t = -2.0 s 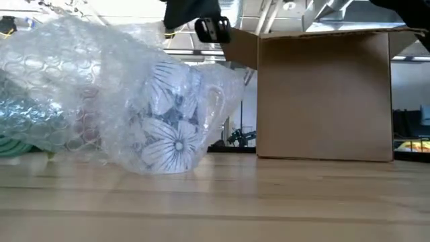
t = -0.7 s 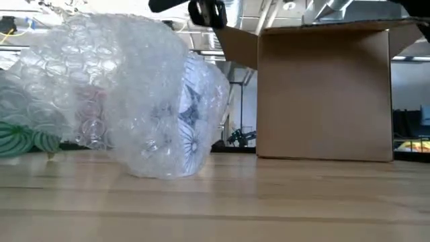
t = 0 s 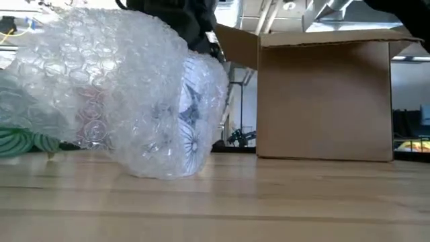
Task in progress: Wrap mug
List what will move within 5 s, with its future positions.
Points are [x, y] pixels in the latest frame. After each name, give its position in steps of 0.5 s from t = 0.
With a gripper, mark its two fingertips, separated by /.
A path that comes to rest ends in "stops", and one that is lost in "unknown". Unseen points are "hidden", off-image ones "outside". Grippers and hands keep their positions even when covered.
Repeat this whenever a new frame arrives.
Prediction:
blue and white floral mug: [168, 116] [169, 114] [171, 115] [170, 116] [170, 116] [171, 116] [172, 115] [158, 114] [148, 110] [146, 110] [144, 110]
clear bubble wrap sheet: [116, 92] [122, 93] [126, 92] [130, 95] [147, 99] [156, 95] [144, 91] [111, 85] [101, 86] [100, 88] [100, 90]
left gripper: [183, 74]/[191, 73] [183, 75]/[191, 74] [188, 69]/[196, 68] [189, 73]/[197, 71] [187, 67]/[194, 66] [189, 41]/[195, 40] [201, 75]/[208, 74] [186, 75]/[194, 74] [168, 65]/[176, 64] [159, 68]/[167, 67] [149, 72]/[158, 70]
right gripper: [413, 35]/[418, 41] [413, 32]/[419, 38] [414, 29]/[419, 35] [413, 30]/[419, 36] [414, 28]/[419, 34] [417, 14]/[422, 21] [418, 13]/[423, 19] stops

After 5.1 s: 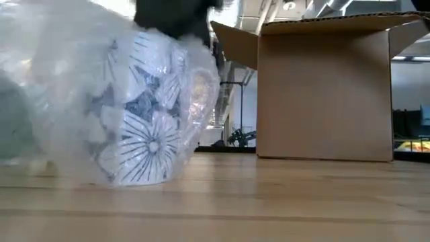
blue and white floral mug: [143, 110] [149, 110] [153, 111] [167, 115] [171, 115] [171, 115] [174, 115] [176, 115] [177, 116] [178, 116] [207, 59]
clear bubble wrap sheet: [99, 90] [109, 96] [112, 99] [136, 108] [139, 109] [137, 109] [142, 109] [147, 108] [147, 108] [155, 110] [190, 59]
left gripper: [146, 73]/[156, 71] [156, 81]/[165, 79] [144, 58]/[153, 58] [164, 87]/[173, 86] [168, 91]/[177, 90] [168, 89]/[177, 88] [170, 90]/[180, 89] [177, 72]/[177, 63] [185, 55]/[175, 45] [181, 98]/[177, 88] outside
right gripper: [420, 11]/[425, 18] [417, 20]/[423, 26] [417, 20]/[423, 26] [417, 16]/[422, 22] [414, 24]/[420, 31] [412, 36]/[418, 42] [411, 38]/[417, 44] [412, 29]/[418, 36] [418, 20]/[423, 26] [420, 26]/[425, 33] outside

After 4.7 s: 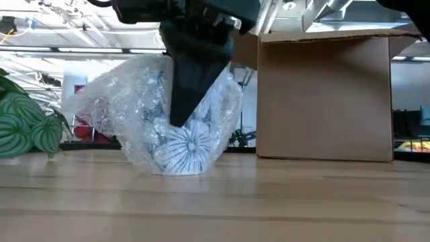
blue and white floral mug: [178, 116] [227, 21] hidden [306, 28] hidden hidden hidden hidden hidden hidden hidden
clear bubble wrap sheet: [160, 112] [210, 24] hidden [302, 24] hidden hidden hidden hidden hidden hidden hidden
brown cardboard box: [322, 94] [322, 94] [322, 94] [322, 94] [319, 92] [315, 90] [308, 86] [308, 86] [317, 89] stops
left gripper: [177, 126]/[176, 113] outside outside [290, 13]/[296, 22] [293, 48]/[295, 52] [297, 92]/[293, 90] [298, 120]/[289, 115] [300, 118]/[288, 113] [296, 47]/[289, 51] outside outside
right gripper: [419, 31]/[425, 38] outside outside outside outside outside [402, 2]/[405, 7] [402, 2]/[404, 7] outside outside outside

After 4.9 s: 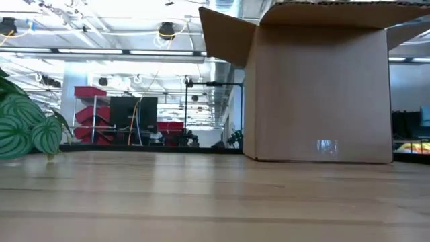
brown cardboard box: [317, 89] [310, 87] [303, 86] [296, 84] [282, 81] [268, 77] [254, 74] [302, 73] [314, 73] [321, 73] [301, 73]

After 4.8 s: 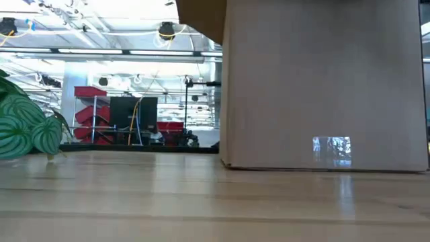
brown cardboard box: [321, 73] [272, 72] [223, 72] [183, 72] [181, 71] [175, 69] [165, 72] stops

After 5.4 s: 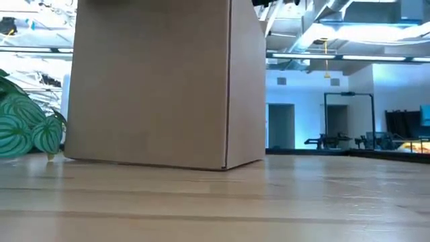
brown cardboard box: [167, 74] [167, 74] [177, 73] [197, 72] [214, 71] [214, 71] [237, 72] [252, 72] [244, 71] [219, 71] [207, 72]
left gripper: outside [104, 8]/[107, 11] [114, 12]/[118, 15] [123, 12]/[127, 15] [129, 15]/[132, 17] outside outside outside outside outside outside
right gripper: [243, 4]/[249, 7] [243, 1]/[249, 4] outside outside outside outside outside outside outside [296, 14]/[301, 17] [274, 24]/[279, 28]

